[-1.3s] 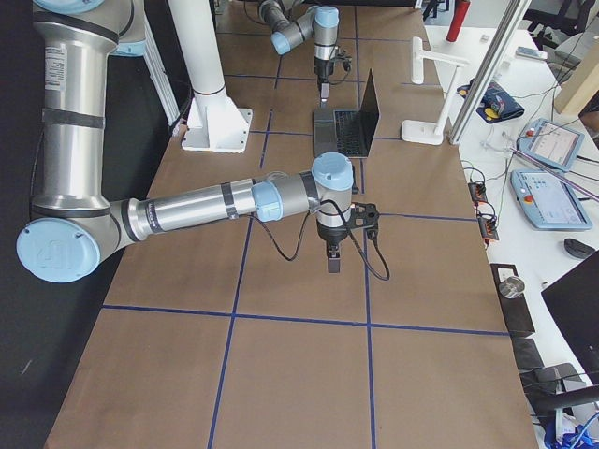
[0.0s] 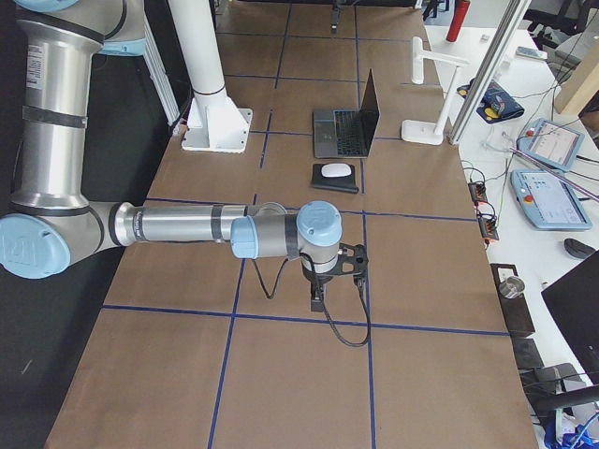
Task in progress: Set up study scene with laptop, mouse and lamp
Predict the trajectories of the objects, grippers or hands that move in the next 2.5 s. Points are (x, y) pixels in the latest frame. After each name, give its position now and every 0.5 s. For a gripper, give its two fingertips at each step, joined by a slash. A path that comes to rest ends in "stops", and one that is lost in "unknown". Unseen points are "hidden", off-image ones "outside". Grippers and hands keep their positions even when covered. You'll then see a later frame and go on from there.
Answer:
robot's left gripper: (336, 18)/(334, 27) (341, 1)/(338, 9) outside outside stops
robot's right gripper: (317, 275)/(315, 308) (308, 283)/(305, 317) stops

